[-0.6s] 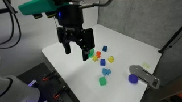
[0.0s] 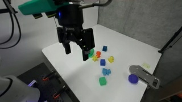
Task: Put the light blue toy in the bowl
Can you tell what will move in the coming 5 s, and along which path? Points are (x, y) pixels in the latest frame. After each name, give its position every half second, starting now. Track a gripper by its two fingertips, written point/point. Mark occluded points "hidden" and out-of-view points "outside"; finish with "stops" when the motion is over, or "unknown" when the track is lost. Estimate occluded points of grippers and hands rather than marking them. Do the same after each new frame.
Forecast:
gripper: (85, 61)/(69, 55) (87, 59)/(71, 54) (92, 54)/(79, 50) (98, 55)/(88, 50) (105, 58)/(97, 52) (109, 60)/(103, 53) (109, 64)/(105, 57) (109, 67)/(105, 60) (108, 71)/(104, 64) (108, 75)/(105, 68) (109, 75)/(105, 68)

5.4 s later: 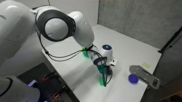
light blue toy: (106, 72) (106, 72) (106, 68) (104, 62) (98, 55) (94, 51) (92, 51) (90, 52) stops
gripper: (108, 75)/(105, 68) (108, 75)/(104, 69) (107, 72)/(106, 69) (107, 63)/(107, 63) (101, 55)/(101, 54) (93, 50)/(93, 50) (91, 51)/(88, 48) (94, 50)/(89, 46) (97, 51)/(91, 46) (93, 55)/(87, 49) (82, 53)/(76, 46)

